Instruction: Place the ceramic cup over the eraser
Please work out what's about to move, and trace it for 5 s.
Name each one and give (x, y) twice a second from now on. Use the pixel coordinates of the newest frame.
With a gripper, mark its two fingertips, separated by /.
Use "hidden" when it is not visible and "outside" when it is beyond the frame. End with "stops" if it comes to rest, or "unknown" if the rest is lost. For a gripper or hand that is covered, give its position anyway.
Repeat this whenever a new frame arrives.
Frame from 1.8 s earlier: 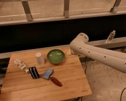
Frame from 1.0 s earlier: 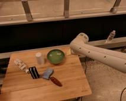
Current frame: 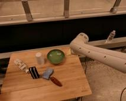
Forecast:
robot's right gripper: (68, 55)/(81, 54) (67, 54)/(81, 53) (57, 51)/(69, 48) (53, 50)/(66, 47) (53, 51)/(66, 47) (44, 52)/(55, 45) (37, 53)/(47, 45) (36, 54)/(46, 47) (33, 56)/(43, 48) (35, 58)/(44, 51) (36, 60)/(43, 53)

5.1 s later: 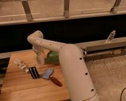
white cup: (40, 58) (40, 58) (40, 53) (46, 47) (53, 49) (47, 52) (39, 56) (35, 58) (35, 58) (32, 66) (32, 67)
robot's right gripper: (36, 59)/(43, 54) (38, 57)/(39, 56) (38, 52)/(38, 51) (45, 44)/(45, 44) (54, 44)/(55, 44) (48, 49)/(49, 49) (39, 52)/(39, 51) (35, 54)/(36, 53) (35, 54)/(35, 53) (31, 61)/(31, 60) (30, 62)/(30, 61)

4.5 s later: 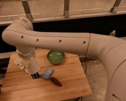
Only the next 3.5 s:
robot's right gripper: (31, 61)/(31, 60) (30, 62)/(30, 61) (29, 63)/(29, 62) (28, 64)/(29, 63) (30, 63)/(30, 62) (31, 63)/(32, 62) (31, 64)/(32, 63) (29, 68)/(33, 60)

